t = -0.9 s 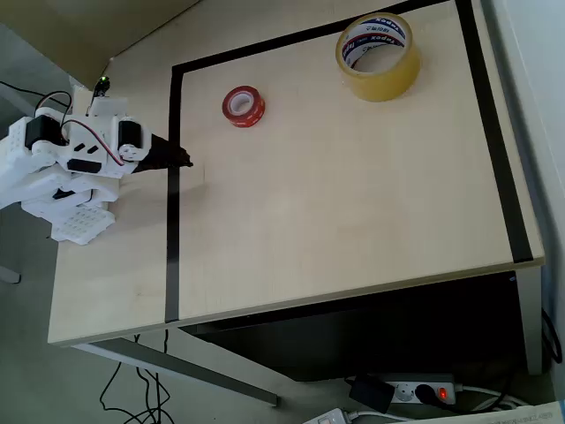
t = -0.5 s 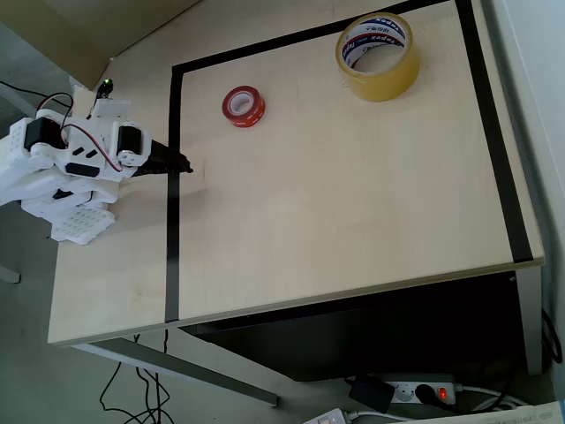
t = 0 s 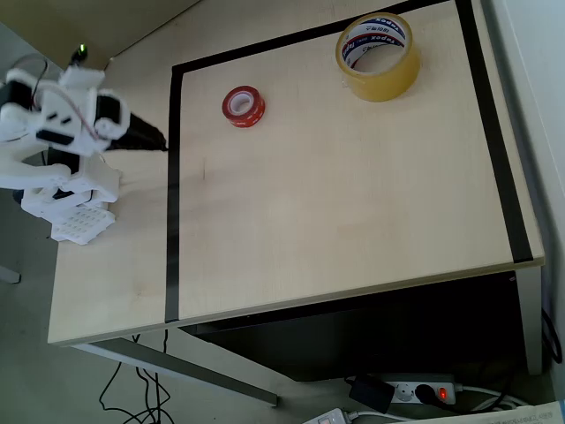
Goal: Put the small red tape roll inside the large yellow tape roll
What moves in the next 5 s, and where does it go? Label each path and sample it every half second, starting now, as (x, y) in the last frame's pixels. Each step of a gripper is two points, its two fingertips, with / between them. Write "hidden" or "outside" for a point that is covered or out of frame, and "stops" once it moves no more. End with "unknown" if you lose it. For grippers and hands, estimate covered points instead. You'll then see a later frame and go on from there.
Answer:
small red tape roll: (244, 107) (244, 107) (243, 107) (242, 107) (241, 107) (233, 116) (254, 73) (289, 49) (327, 33) (349, 35) (361, 50)
gripper: (166, 144)/(166, 144) (166, 108)/(179, 85) (178, 119)/(200, 93) (201, 126)/(224, 100) (216, 131)/(234, 111) (217, 134)/(222, 129) (242, 97)/(247, 90) (280, 30)/(283, 21) (328, 35)/(331, 27) (338, 52)/(342, 41) (329, 65)/(333, 56)

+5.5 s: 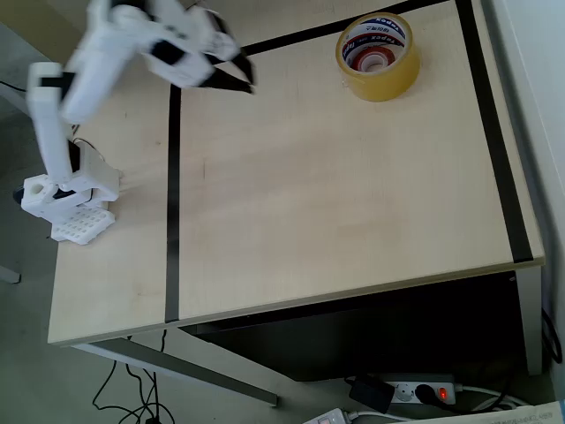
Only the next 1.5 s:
gripper: (253, 88)/(253, 88) (193, 107)/(193, 107) (184, 142)/(184, 142) (189, 163)/(189, 163)

